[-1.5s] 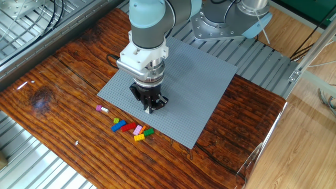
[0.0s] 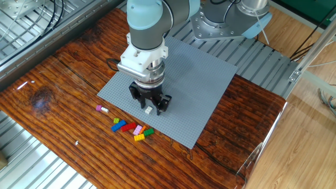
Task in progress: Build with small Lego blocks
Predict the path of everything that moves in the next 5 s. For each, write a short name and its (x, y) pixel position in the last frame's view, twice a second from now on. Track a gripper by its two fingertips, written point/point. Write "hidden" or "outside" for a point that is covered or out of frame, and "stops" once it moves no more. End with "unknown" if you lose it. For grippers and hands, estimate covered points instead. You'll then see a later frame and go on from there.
gripper: (160, 114)/(144, 107) (156, 108)/(150, 106) (153, 107)/(153, 107) (151, 111)/(150, 111) (150, 111)/(150, 110) (150, 111)/(149, 111) (151, 110)/(151, 110) (153, 108)/(149, 105) (153, 108)/(147, 105) (152, 110)/(146, 107) (147, 112)/(140, 108)

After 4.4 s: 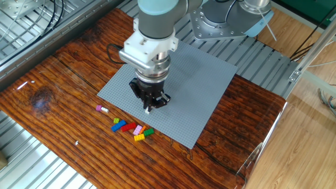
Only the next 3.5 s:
gripper: (152, 110)/(147, 107) (147, 112)/(141, 108) (144, 114)/(139, 111) (140, 112)/(139, 112) (139, 113)/(138, 112) (137, 110)/(136, 110) (138, 111)/(138, 111) (140, 113)/(139, 112)

